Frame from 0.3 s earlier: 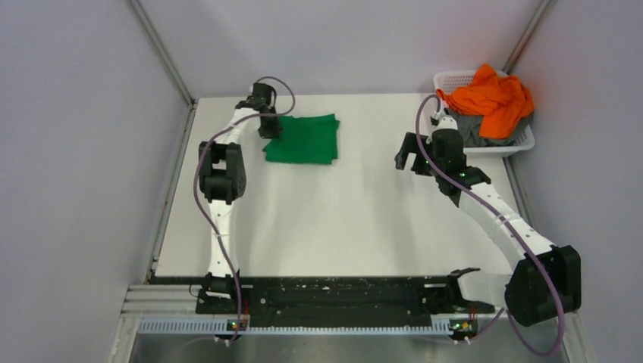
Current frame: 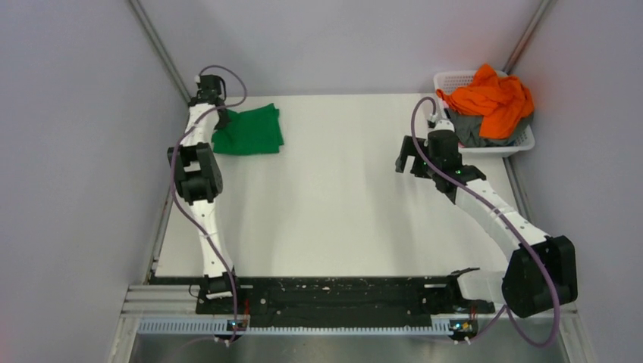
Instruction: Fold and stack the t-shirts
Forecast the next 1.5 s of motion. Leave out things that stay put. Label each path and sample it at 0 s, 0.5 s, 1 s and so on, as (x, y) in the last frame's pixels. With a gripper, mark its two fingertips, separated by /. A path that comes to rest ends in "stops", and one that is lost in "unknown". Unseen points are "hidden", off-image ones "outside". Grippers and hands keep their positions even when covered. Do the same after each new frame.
folded green t-shirt: (247, 130) (230, 123) (226, 121) (224, 121)
robot's left gripper: (221, 128)/(221, 128) (198, 105)/(204, 104) (200, 114)/(224, 105) (246, 153)/(269, 142)
robot's right gripper: (398, 161)/(426, 166) (400, 162)/(428, 167) (409, 161)/(438, 167) (419, 178)/(448, 187)

